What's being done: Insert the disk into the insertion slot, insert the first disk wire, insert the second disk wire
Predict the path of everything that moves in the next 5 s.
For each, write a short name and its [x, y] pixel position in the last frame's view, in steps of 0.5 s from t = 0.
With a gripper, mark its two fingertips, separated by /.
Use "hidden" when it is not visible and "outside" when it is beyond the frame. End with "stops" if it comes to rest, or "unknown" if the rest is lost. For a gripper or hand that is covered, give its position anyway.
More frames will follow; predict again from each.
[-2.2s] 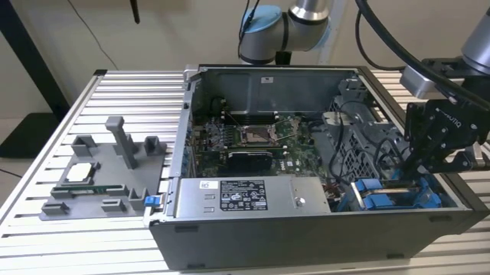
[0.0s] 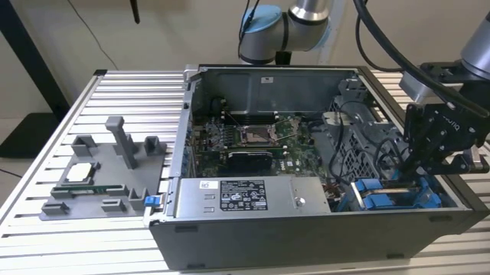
gripper: [407, 175]/[407, 175] [407, 175]/[407, 175] [407, 176]/[407, 176] [407, 176]/[407, 176] [406, 176]/[406, 176] [405, 177]/[405, 177] [404, 178]/[404, 178] [395, 153]/[424, 197] [399, 148]/[429, 192] [402, 143]/[434, 187] [404, 140]/[437, 184]

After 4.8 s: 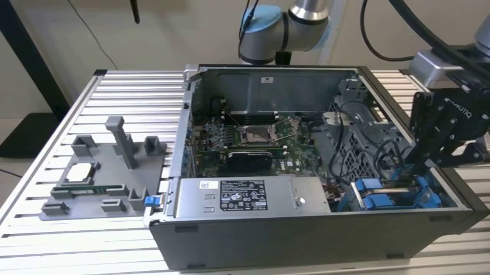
gripper: [403, 141]/[436, 185] [406, 138]/[439, 182] [407, 135]/[441, 179] [408, 133]/[443, 177] [409, 133]/[444, 177] [411, 131]/[446, 174] [412, 129]/[447, 171] [414, 127]/[449, 169] [416, 126]/[452, 168] [419, 126]/[456, 167] [419, 126]/[458, 168]

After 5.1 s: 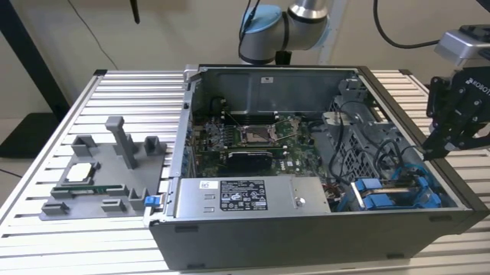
gripper: [419, 127]/[457, 168] [420, 127]/[458, 169] [420, 128]/[459, 169] [419, 129]/[459, 170] [419, 129]/[458, 171] [418, 129]/[457, 171] [418, 129]/[457, 171] [417, 129]/[455, 170] [430, 154]/[430, 154] stops

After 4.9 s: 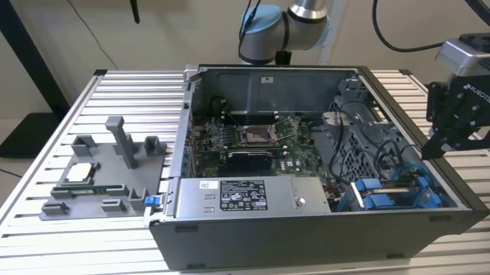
black power cable: [397, 154] [396, 154] [396, 153] [396, 152] [394, 151] [392, 151] [390, 151] [387, 150] stops
gripper: [430, 154]/[430, 154] [429, 153]/[429, 153] [428, 150]/[428, 150] [428, 147]/[428, 147] [425, 146]/[425, 146] [420, 146]/[420, 146] [414, 146]/[414, 146] [408, 145]/[408, 145] [402, 145]/[402, 145] stops

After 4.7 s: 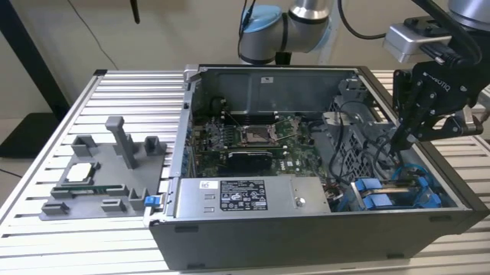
black power cable: [384, 150] [384, 151] [384, 151] [384, 151] [383, 152] [382, 154] [382, 156] [381, 157] stops
gripper: [399, 145]/[399, 145] [399, 145]/[399, 145] [399, 145]/[399, 145] [399, 146]/[399, 146] [399, 151]/[399, 151] [399, 157]/[399, 157] [401, 165]/[401, 165] [400, 168]/[400, 168] [398, 165]/[398, 165] [397, 170]/[397, 170] [397, 172]/[397, 172]

